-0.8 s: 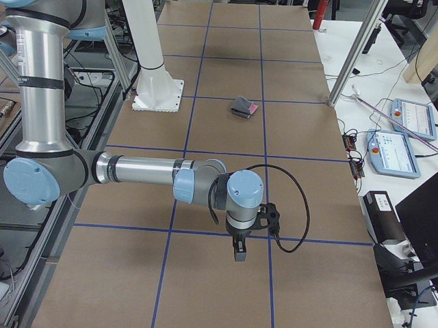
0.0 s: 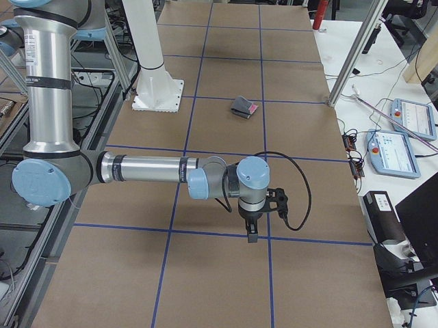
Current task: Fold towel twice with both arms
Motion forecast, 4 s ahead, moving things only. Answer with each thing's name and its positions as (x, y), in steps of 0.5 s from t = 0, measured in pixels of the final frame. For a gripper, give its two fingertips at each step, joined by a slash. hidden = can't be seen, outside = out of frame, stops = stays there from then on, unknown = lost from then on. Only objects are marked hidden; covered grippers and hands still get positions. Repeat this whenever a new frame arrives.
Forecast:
robot's right gripper: (248, 213)/(251, 238) (247, 215)/(249, 239) (246, 216)/(248, 240) (245, 217)/(247, 241) (246, 217)/(248, 241) (246, 221)/(249, 245) stops

